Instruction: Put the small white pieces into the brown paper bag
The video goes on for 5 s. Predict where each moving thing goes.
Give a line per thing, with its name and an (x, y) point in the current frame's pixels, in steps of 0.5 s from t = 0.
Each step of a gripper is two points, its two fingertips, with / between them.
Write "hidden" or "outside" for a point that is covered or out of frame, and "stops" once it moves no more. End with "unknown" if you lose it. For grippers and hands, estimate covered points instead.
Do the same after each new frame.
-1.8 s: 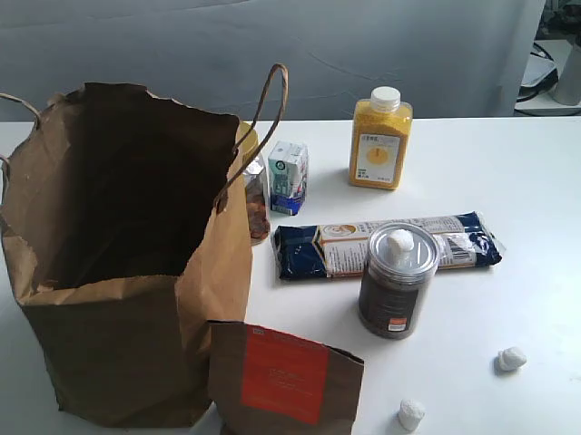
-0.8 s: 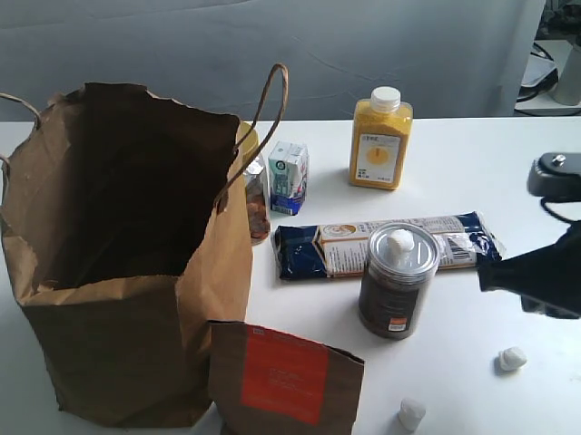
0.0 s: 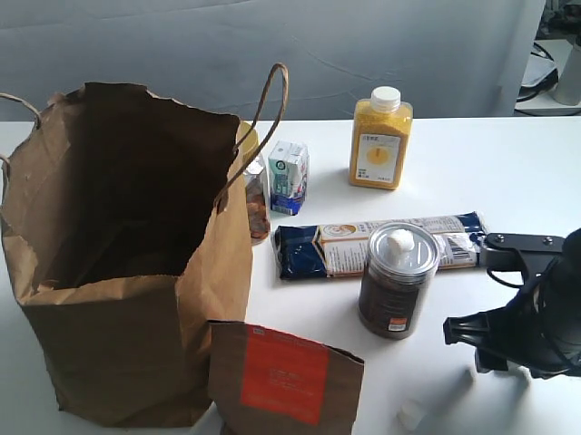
small white piece: hidden (500, 357) (495, 372) hidden hidden hidden hidden hidden hidden hidden hidden
robot's right gripper: (477, 366)/(529, 370) (478, 365)/(511, 366) (483, 368)/(489, 368) (469, 260)/(474, 260) (352, 186)/(356, 186) (151, 131)/(157, 130) (69, 137)/(122, 128) (52, 143)/(135, 129) (209, 200)/(276, 191) (381, 324)/(435, 321) (382, 402)/(432, 396)

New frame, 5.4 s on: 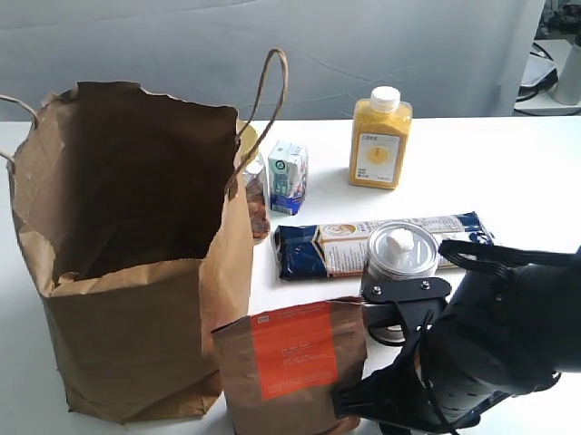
brown pouch with orange label: (290, 371) (289, 360) stops
robot's right gripper: (379, 425)/(423, 419) (368, 393)/(413, 387) (381, 385)/(390, 384) (406, 397)/(409, 397) (421, 332)/(424, 332) (417, 264)/(419, 263) (228, 180)/(231, 179) (84, 157)/(130, 147) (54, 186)/(116, 170) (168, 205)/(168, 205) (336, 254)/(336, 254)

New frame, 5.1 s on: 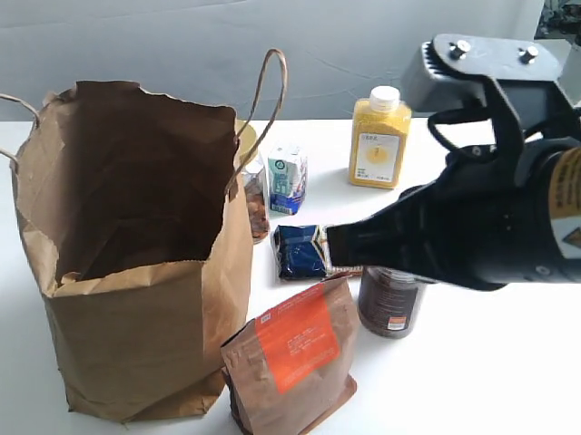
robot's right gripper: (369, 241)/(369, 241) (409, 247)/(428, 244) (361, 232)/(420, 220) (367, 242)/(414, 231) (388, 237)/(396, 235) (373, 207)/(380, 206) (188, 235)/(196, 232) (97, 146)/(105, 144) (69, 163)/(145, 144) (109, 170)/(138, 165) (337, 243)/(337, 243)

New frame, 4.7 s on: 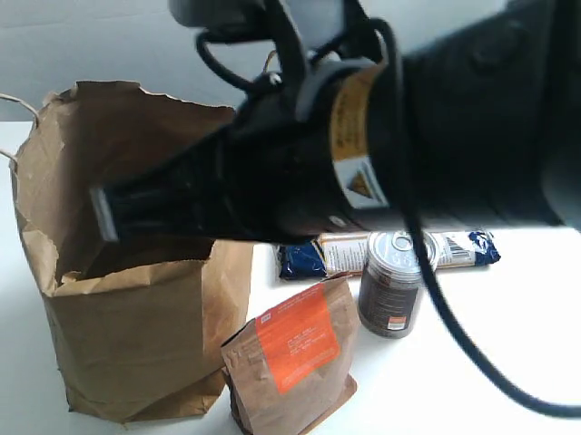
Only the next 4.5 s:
robot's right gripper: (192, 192)/(193, 192) (419, 243)/(419, 243) (532, 178)/(532, 178) outside outside outside outside outside stops

